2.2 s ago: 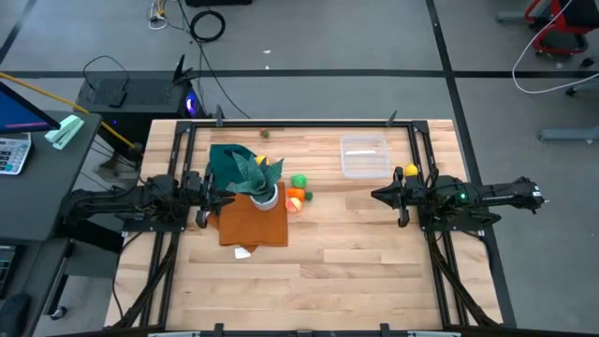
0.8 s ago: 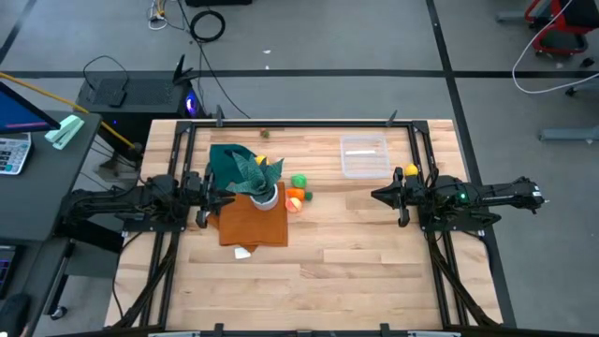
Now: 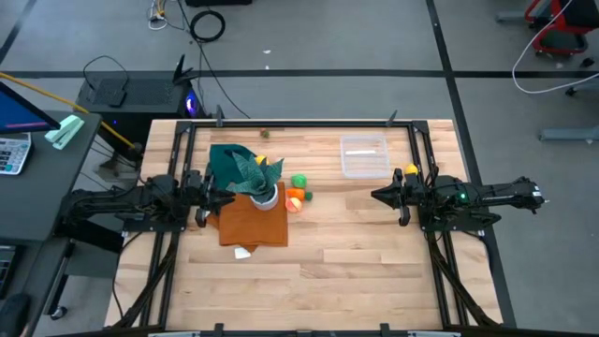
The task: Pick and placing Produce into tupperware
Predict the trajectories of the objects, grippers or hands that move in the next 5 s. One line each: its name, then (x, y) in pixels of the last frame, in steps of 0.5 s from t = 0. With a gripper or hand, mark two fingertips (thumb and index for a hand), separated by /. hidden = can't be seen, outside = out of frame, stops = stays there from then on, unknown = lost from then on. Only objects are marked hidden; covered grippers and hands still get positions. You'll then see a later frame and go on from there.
robot's left gripper: (236, 196)/(236, 200) (236, 189)/(236, 193) (218, 156)/(218, 158) (193, 131)/(193, 132) (197, 119)/(198, 120) (199, 103)/(201, 103) (219, 101)/(220, 101) (230, 96)/(232, 96) stops
robot's right gripper: (371, 194)/(371, 194) (372, 185)/(372, 185) (378, 171)/(378, 171) (398, 141)/(398, 141) (401, 122)/(401, 122) (399, 125)/(399, 125) (391, 116)/(391, 116) (394, 97)/(394, 97) (403, 116)/(404, 115) (412, 126)/(415, 125) (411, 164)/(415, 164)

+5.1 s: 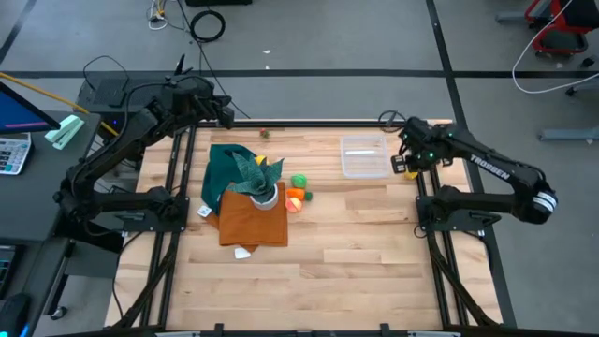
yellow toy lemon: (411, 171) (411, 171) (411, 171) (411, 171) (411, 171) (411, 171) (411, 171) (411, 171) (411, 171) (411, 171) (408, 158)
robot's right gripper: (409, 170)/(413, 170) (402, 175)/(416, 174) (404, 169)/(421, 169) (404, 168)/(420, 168) (406, 173)/(421, 175) (403, 169)/(418, 172) (402, 169)/(416, 171) (404, 169)/(414, 170) (403, 167)/(410, 169) (406, 169)/(413, 170) (407, 156)/(414, 157)

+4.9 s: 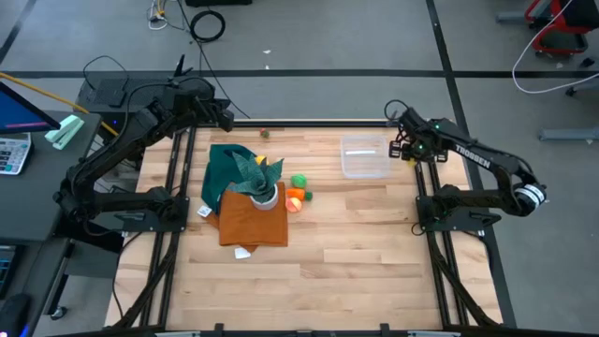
yellow toy lemon: (412, 159) (395, 152) (380, 153) (371, 158) (367, 161) (366, 163) (370, 163) (375, 159) stops
robot's left gripper: (229, 102)/(230, 102) (229, 102)/(230, 102) (229, 102)/(230, 102) (229, 103)/(230, 103) (229, 103)/(230, 103) (229, 103)/(230, 103) (229, 103)/(230, 103) (229, 103)/(230, 103) (229, 103)/(230, 103) (239, 111)/(240, 111) (251, 110)/(256, 111)
robot's right gripper: (407, 158)/(414, 158) (390, 152)/(397, 151) (372, 153)/(378, 150) (365, 160)/(371, 156) (361, 162)/(367, 158) (359, 163)/(367, 159) (359, 161)/(369, 155) (365, 163)/(376, 157) (367, 196)/(376, 187) (367, 215)/(375, 206) (365, 203)/(374, 194)

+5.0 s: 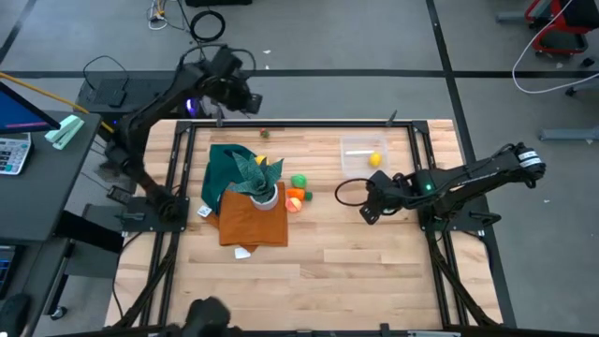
human hand: outside outside outside (261, 327)/(227, 321) (263, 322)/(232, 318) (266, 319)/(238, 316) (272, 322)/(247, 318) (272, 321)/(249, 316) (271, 320)/(250, 315) outside outside
robot's left gripper: (251, 110)/(256, 111) (245, 128)/(255, 130) (250, 129)/(259, 130) (252, 116)/(266, 114) (256, 122)/(271, 120) (252, 123)/(267, 121) (258, 131)/(273, 131) (260, 133)/(275, 133) (263, 133)/(272, 133) stops

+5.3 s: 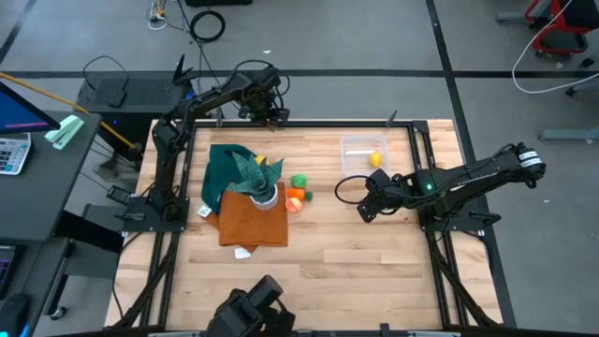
red toy strawberry: (271, 124) hidden hidden hidden (355, 143) (365, 142) (364, 145) (361, 148) (358, 152) (356, 154) (354, 156)
robot's left gripper: (270, 126)/(277, 127) (292, 118)/(298, 119) (321, 124)/(327, 126) (341, 137)/(345, 141) (357, 144)/(360, 149) (368, 138)/(371, 144) (365, 141)/(368, 148) (364, 142)/(367, 148) (359, 149)/(362, 156) (356, 154)/(359, 161) (354, 156)/(357, 163)
robot's right gripper: (361, 202)/(371, 194) (362, 204)/(371, 196) (366, 212)/(374, 203) (367, 237)/(373, 227) (361, 240)/(366, 232) (358, 242)/(364, 233) (357, 242)/(363, 233) (357, 239)/(363, 231) (355, 231)/(361, 223) stops

